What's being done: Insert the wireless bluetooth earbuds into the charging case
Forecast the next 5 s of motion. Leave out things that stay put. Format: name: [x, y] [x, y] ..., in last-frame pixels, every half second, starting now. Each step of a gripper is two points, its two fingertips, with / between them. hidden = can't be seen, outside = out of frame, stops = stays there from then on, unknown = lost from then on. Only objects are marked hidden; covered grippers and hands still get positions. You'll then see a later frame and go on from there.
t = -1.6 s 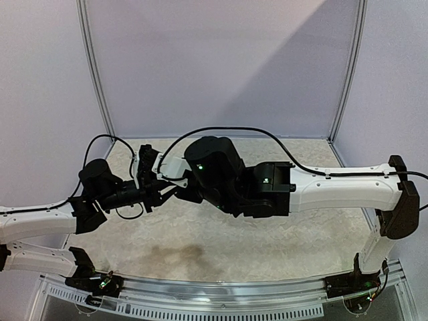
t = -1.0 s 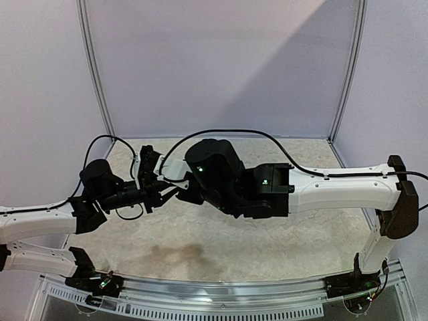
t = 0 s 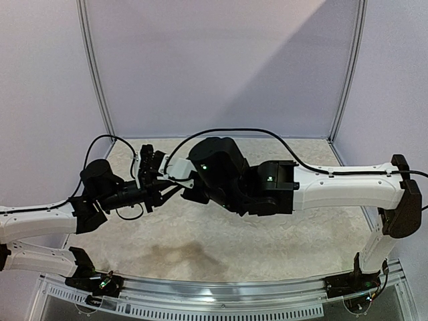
robot's right gripper: [181, 170]/[184, 163] [184, 167]/[188, 159] [176, 175]/[178, 169] [176, 179]/[176, 177] [178, 182]/[178, 180] [181, 177]/[182, 174] [178, 168]/[179, 166] [176, 178]/[176, 176] [177, 180]/[177, 179] [218, 137]/[222, 133] [255, 183]/[263, 181]

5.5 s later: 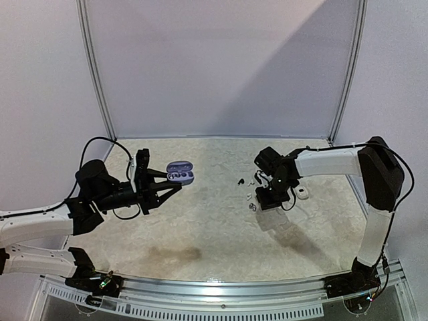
robot's right gripper: [262, 208]/[264, 208] [254, 211]/[254, 211] [238, 211]/[238, 211] [239, 212]/[243, 203] [246, 210]/[246, 203] [247, 210]/[246, 205] [247, 206]/[246, 202] [246, 205]/[245, 202] [250, 201]/[251, 199] [254, 221]/[257, 220] [252, 222]/[255, 221]

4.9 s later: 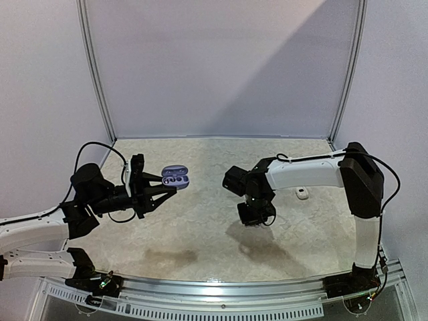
purple charging case: [175, 177] [175, 178] [176, 179] [176, 180] [175, 179] [175, 179] [175, 179] [176, 180] [179, 187] [180, 190] [180, 190]
purple earbud: [169, 180] [169, 180] [170, 182] [170, 182] [169, 182] [169, 182] [169, 182] [170, 183] [173, 190] [173, 193] [174, 193]
purple earbud: hidden [253, 222] hidden hidden hidden [255, 219] [255, 213] [239, 176] [197, 178] [188, 189] [186, 192]
robot's left gripper: [173, 181]/[175, 189] [173, 182]/[175, 190] [173, 183]/[175, 191] [173, 183]/[175, 192] [173, 183]/[175, 191] [172, 183]/[175, 191] [172, 183]/[175, 191] [173, 184]/[175, 192] [177, 190]/[178, 199] [178, 193]/[178, 203] [178, 194]/[179, 203]
robot's right gripper: [253, 223]/[256, 222] [247, 219]/[254, 217] [255, 233]/[256, 224] [256, 229]/[253, 222] [254, 221]/[253, 217] [256, 214]/[255, 210] [256, 207]/[256, 206] [240, 179]/[240, 178] [203, 178]/[203, 178] [188, 192]/[188, 191] [189, 190]/[189, 190]

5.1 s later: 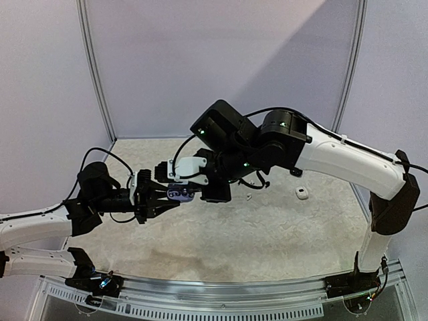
purple charging case: [181, 190] [181, 190] [181, 189] [181, 187] [179, 183] [182, 195] [181, 197] [184, 191] [181, 179] [170, 176] [158, 182]
robot's left gripper: [178, 193]/[179, 203] [179, 193]/[180, 202] [179, 192]/[180, 201] [179, 191]/[180, 199] [178, 186]/[179, 194] [179, 194]/[180, 205] [179, 194]/[180, 204] [179, 191]/[181, 200] [180, 181]/[183, 183] [166, 183]/[171, 180] [155, 185]/[161, 180]
robot's right gripper: [189, 190]/[189, 190] [190, 189]/[190, 189] [189, 188]/[188, 184] [188, 189]/[187, 182] [192, 187]/[192, 176] [170, 150]/[178, 138] [179, 179]/[186, 169] [191, 178]/[201, 167] [271, 150]/[295, 146] [293, 179]/[315, 177] [294, 191]/[313, 188]

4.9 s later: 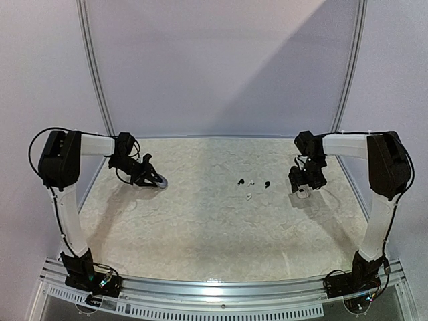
white charging case: [302, 193] [302, 193] [303, 195] [239, 183] hidden hidden [185, 175] [183, 181] [180, 182] [181, 183] [191, 180]
robot's left gripper: [156, 184]/[160, 181] [142, 189]/[159, 177] [137, 170]/[155, 162] [163, 150]/[174, 152] [184, 164]/[191, 173] [189, 166]/[191, 169] [184, 170]/[185, 176] [182, 175]/[181, 183] [180, 180]/[178, 188] [182, 176]/[177, 201] [181, 173]/[176, 204]
robot's right gripper: [294, 191]/[313, 187] [294, 194]/[309, 192] [295, 196]/[305, 194] [229, 176]/[238, 163] [185, 178]/[193, 160] [182, 178]/[190, 161] [198, 194]/[214, 163] [191, 196]/[199, 176] [184, 193]/[186, 187] [185, 193]/[187, 187] [199, 186]/[201, 180]

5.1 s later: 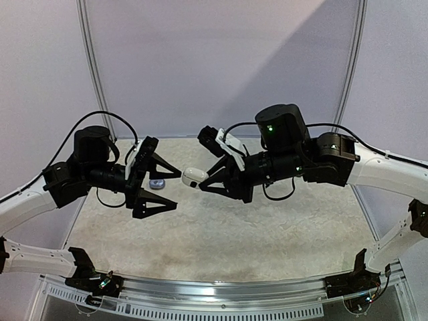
white charging case: [195, 179] [193, 179] [192, 179] [190, 179] [189, 179] [189, 183] [189, 191] [188, 195] [184, 190] [185, 192] [185, 194]
robot's left gripper: [181, 175]/[175, 206] [181, 180]/[178, 196] [189, 176]/[187, 191] [189, 180]/[188, 188] [188, 181]/[188, 190] [186, 186]/[186, 195] [188, 192]/[187, 201] [187, 197]/[188, 204] [183, 192]/[184, 197] [183, 194]/[184, 200] [184, 196]/[185, 203]
robot's right gripper: [201, 187]/[203, 180] [201, 188]/[203, 181] [197, 186]/[198, 179] [195, 188]/[199, 172] [194, 187]/[200, 173] [194, 184]/[200, 171] [194, 178]/[201, 166] [193, 155]/[202, 144] [195, 168]/[208, 157] [185, 182]/[189, 171] [184, 186]/[187, 177]

